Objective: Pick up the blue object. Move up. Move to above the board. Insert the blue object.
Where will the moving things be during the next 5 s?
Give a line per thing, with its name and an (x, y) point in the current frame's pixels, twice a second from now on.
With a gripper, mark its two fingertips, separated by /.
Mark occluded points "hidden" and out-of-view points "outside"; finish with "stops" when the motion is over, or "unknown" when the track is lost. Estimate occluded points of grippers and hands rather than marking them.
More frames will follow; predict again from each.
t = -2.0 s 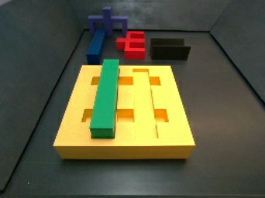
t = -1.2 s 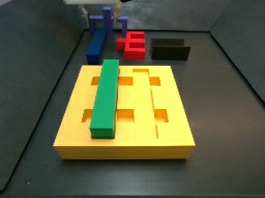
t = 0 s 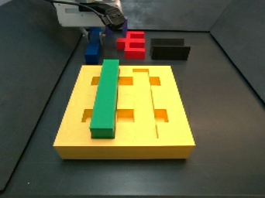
blue rectangular bar: (94, 45) (94, 45) (93, 45) (93, 42) (89, 26) (83, 1) hidden hidden hidden hidden (137, 14)
robot gripper: (88, 44)/(102, 45) (88, 44)/(102, 45) (87, 43)/(101, 44) (87, 41)/(101, 42) (85, 31)/(99, 32) outside outside outside outside outside (122, 4)/(154, 6)

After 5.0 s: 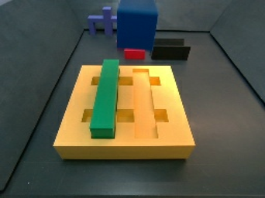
blue rectangular bar: (137, 14) (135, 36) (133, 45) (130, 53) (128, 58) (125, 62) (124, 72) (130, 81) (141, 87) (144, 89) (144, 96)
robot gripper: (122, 4)/(154, 6) (120, 26)/(151, 27) (118, 35)/(148, 36) (116, 43)/(145, 45) (115, 47)/(143, 50) (113, 51)/(140, 54) (113, 61)/(139, 65) (119, 71)/(144, 74) (128, 77)/(153, 79) (131, 80)/(155, 79) (130, 87)/(153, 86)

